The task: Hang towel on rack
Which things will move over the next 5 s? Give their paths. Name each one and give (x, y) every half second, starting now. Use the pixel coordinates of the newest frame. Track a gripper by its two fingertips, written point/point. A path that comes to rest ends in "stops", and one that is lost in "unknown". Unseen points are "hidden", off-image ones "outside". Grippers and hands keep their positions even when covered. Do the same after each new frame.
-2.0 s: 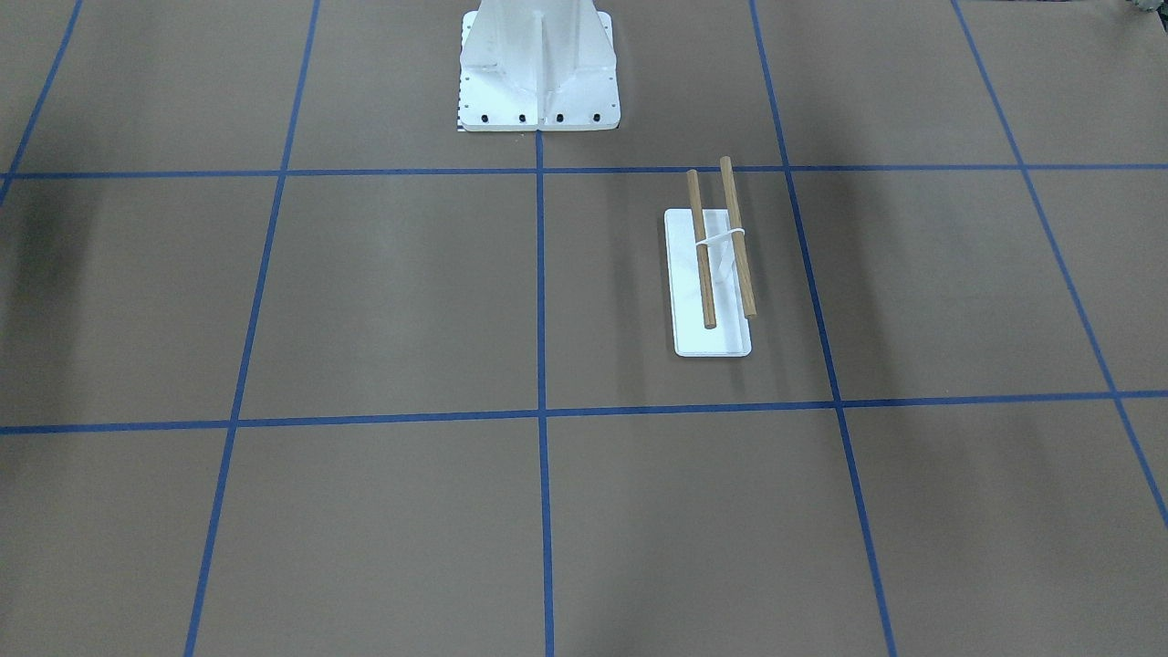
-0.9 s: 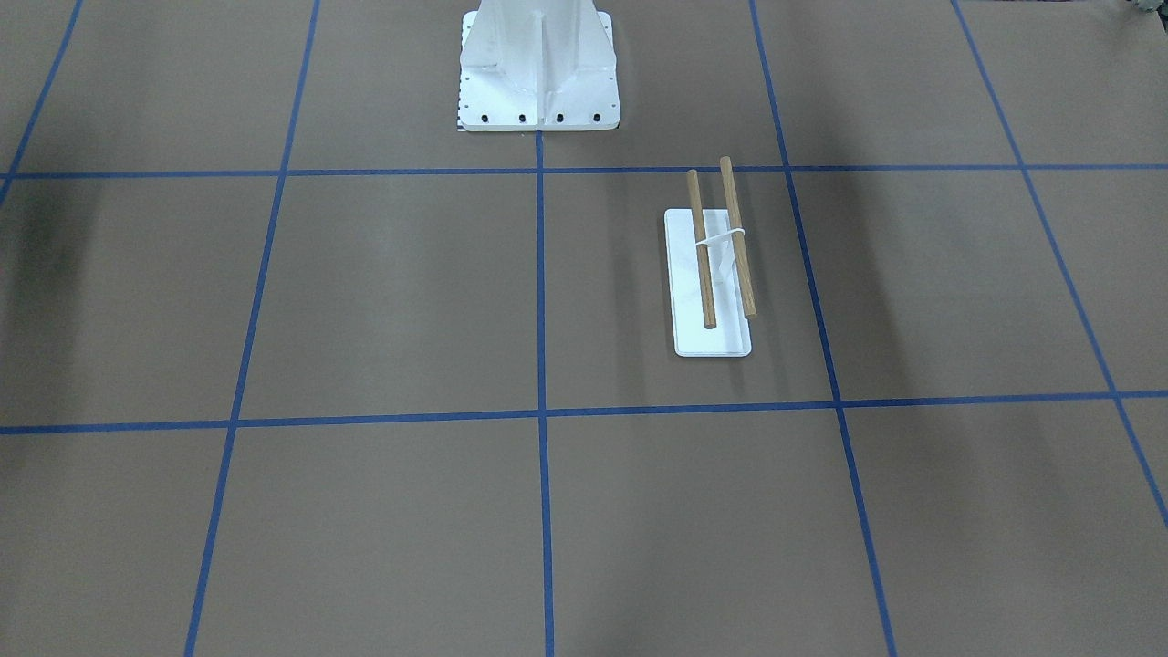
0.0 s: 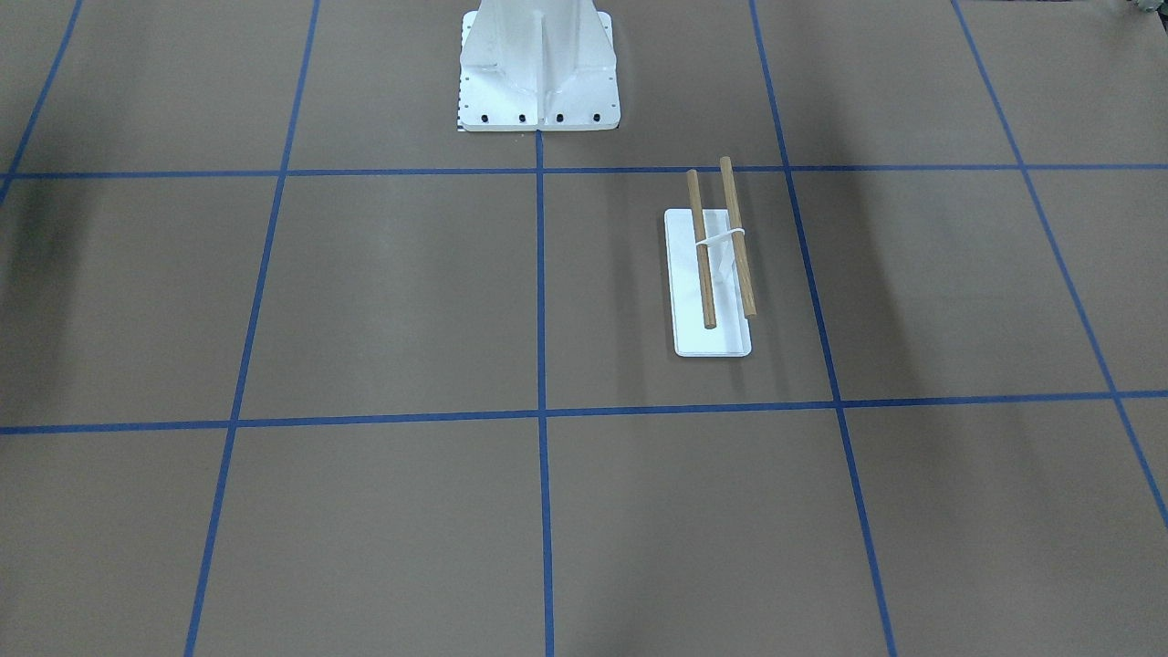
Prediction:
grey towel: hidden hidden hidden hidden hidden hidden hidden hidden (226, 433) (288, 415) (388, 387)
robot's left gripper: outside outside outside outside outside outside outside outside (1135, 355)/(1090, 356) (921, 367)/(880, 377) (717, 326)/(672, 328)
robot's right gripper: outside outside outside outside outside outside outside outside (114, 417)/(114, 416) (288, 381)/(287, 379) (390, 346)/(390, 345)

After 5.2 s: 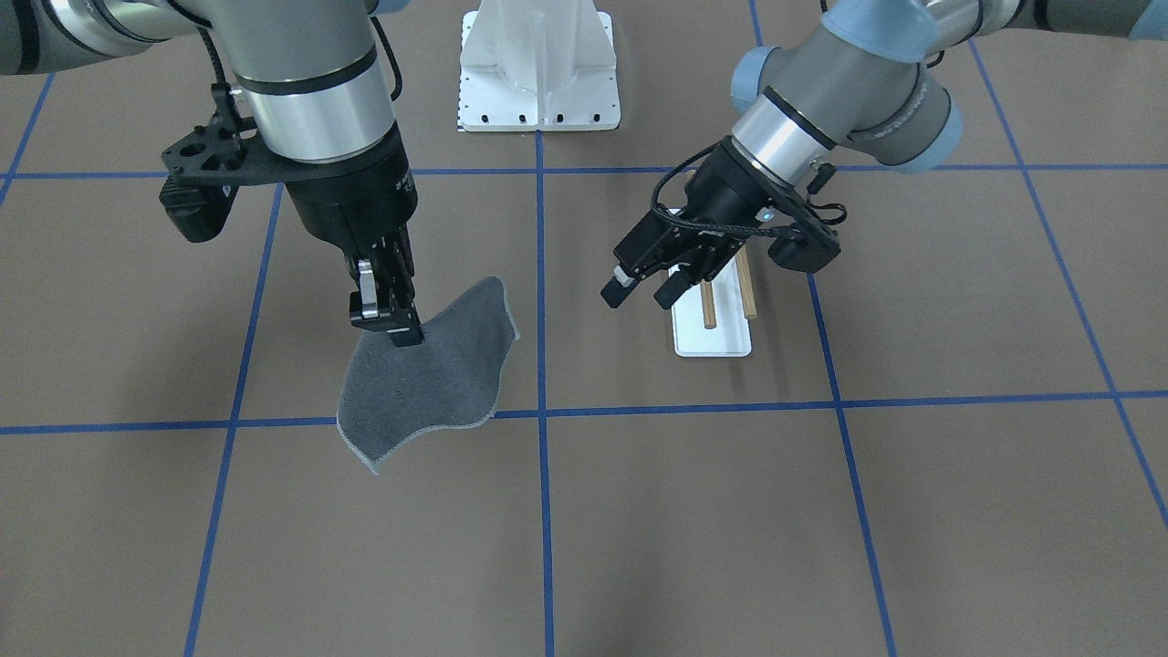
grey towel: (429, 376) (450, 383) (456, 380) (458, 379) (461, 377) (465, 373) (474, 365) (486, 354) (496, 353) (507, 362) (629, 339)
robot's left gripper: (660, 305)/(611, 301) (602, 275)/(552, 257) (582, 274)/(541, 258) (565, 268)/(535, 260) (584, 287)/(533, 253) (583, 295)/(518, 244) (585, 305)/(516, 252) (585, 311)/(521, 263) (549, 297)/(537, 288) (559, 296)/(557, 295) (623, 278)/(622, 277)
robot's right gripper: (409, 342)/(409, 341) (433, 346)/(433, 345) (439, 343)/(440, 342) (441, 342)/(442, 341) (443, 341)/(443, 339) (446, 339)/(446, 337) (464, 324)/(464, 323) (478, 309)/(478, 308) (481, 308)/(481, 307) (475, 315)/(476, 297) (433, 325)/(434, 264)

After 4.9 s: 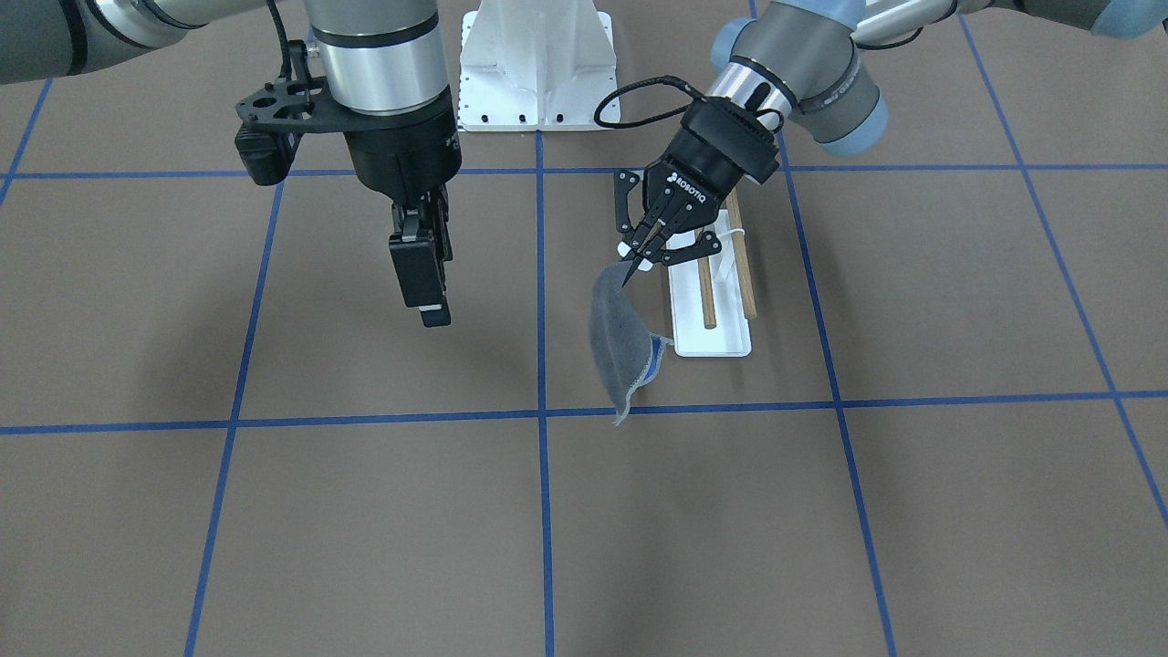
grey towel: (624, 341) (653, 330) (683, 319) (702, 310) (717, 302) (734, 288) (730, 278) (725, 267) (731, 264) stops
robot's left gripper: (614, 284)/(613, 283) (663, 266)/(661, 265) (696, 262)/(695, 261) (727, 253)/(726, 252) (750, 253)/(749, 252) (812, 236)/(811, 235) (818, 226)/(817, 225) (766, 219)/(765, 218) (785, 223)/(784, 222) (802, 224)/(800, 223) (813, 222)/(811, 221)
robot's right gripper: (439, 323)/(440, 266) (418, 331)/(418, 266) (416, 332)/(414, 268) (407, 330)/(406, 266) (376, 317)/(363, 260) (317, 307)/(274, 260) (267, 305)/(214, 263) (260, 307)/(206, 265) (250, 309)/(191, 270) (244, 315)/(181, 278) (244, 319)/(181, 281)

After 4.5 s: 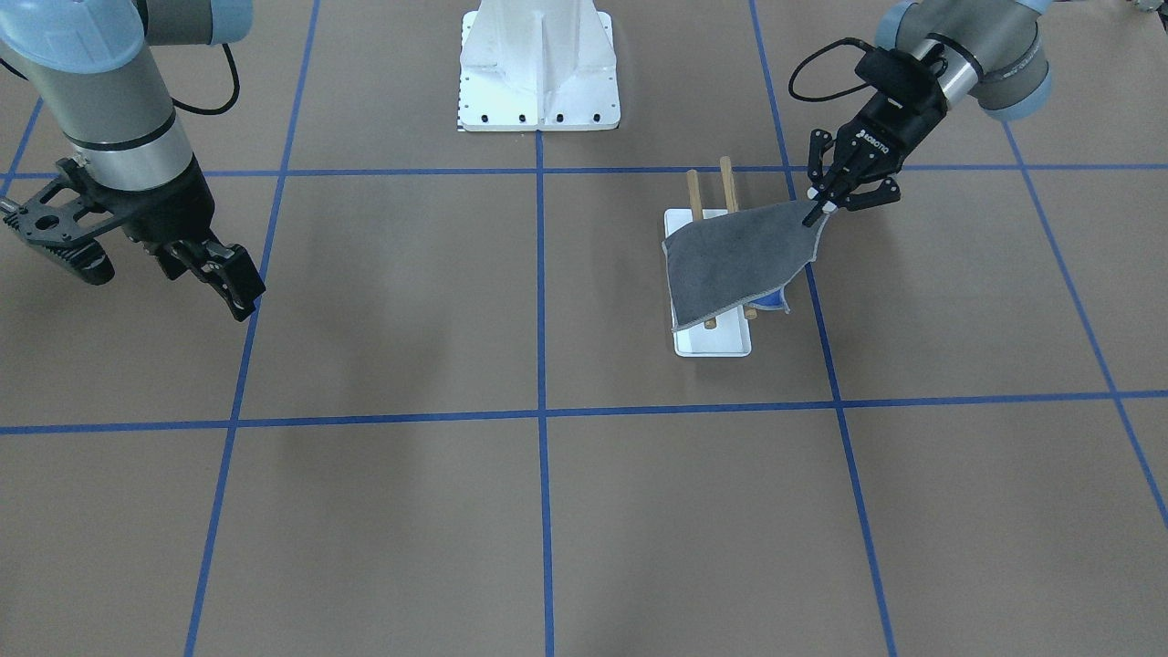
grey towel: (739, 263) (738, 262) (737, 261) (726, 266) (714, 270) stops
robot's left gripper: (801, 224)/(800, 223) (812, 222)/(811, 221) (833, 234)/(799, 207) (859, 239)/(806, 197) (896, 246)/(838, 205) (986, 285)/(915, 258) (1078, 311)/(1002, 302) (1117, 299)/(1046, 295) (1106, 282)/(1042, 276) (1107, 281)/(1044, 275) (1166, 279)/(1093, 271)
robot's right gripper: (244, 315)/(181, 278) (244, 318)/(181, 281) (245, 320)/(182, 283) (243, 322)/(180, 284) (236, 326)/(171, 289) (197, 345)/(126, 310) (172, 352)/(94, 321) (79, 343)/outside outside outside outside

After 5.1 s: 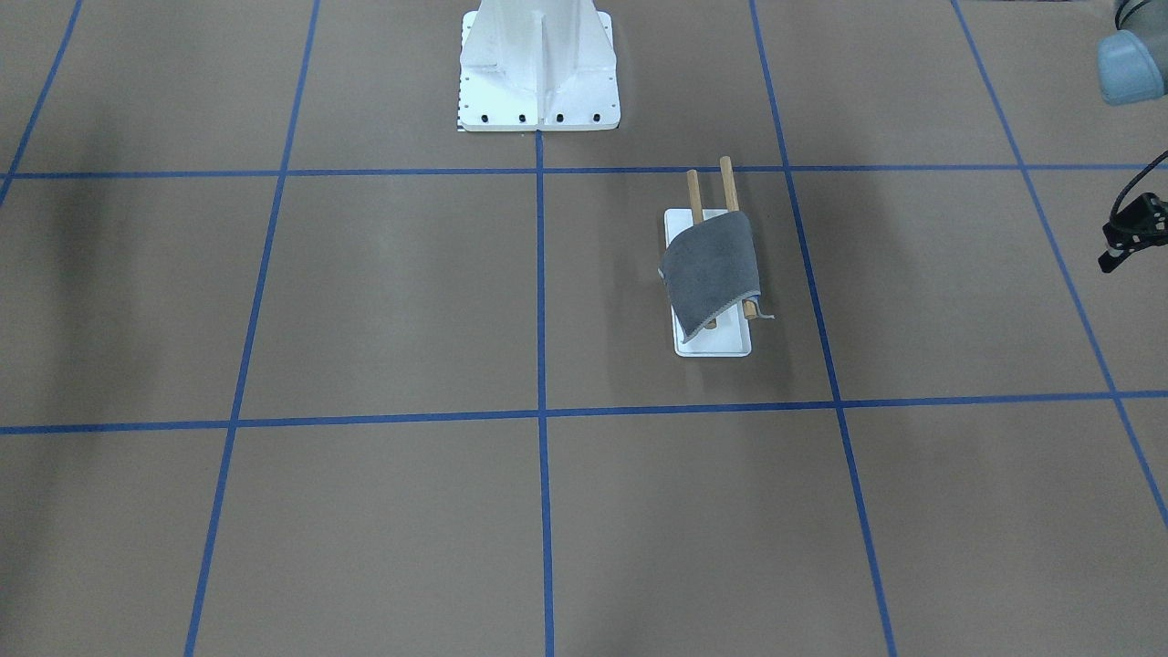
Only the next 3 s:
robot's left gripper: outside/(1102, 270) outside/(1122, 261) outside/(1120, 260) outside/(1108, 254) outside/(1132, 252) outside/(1161, 263) outside/(1164, 262)

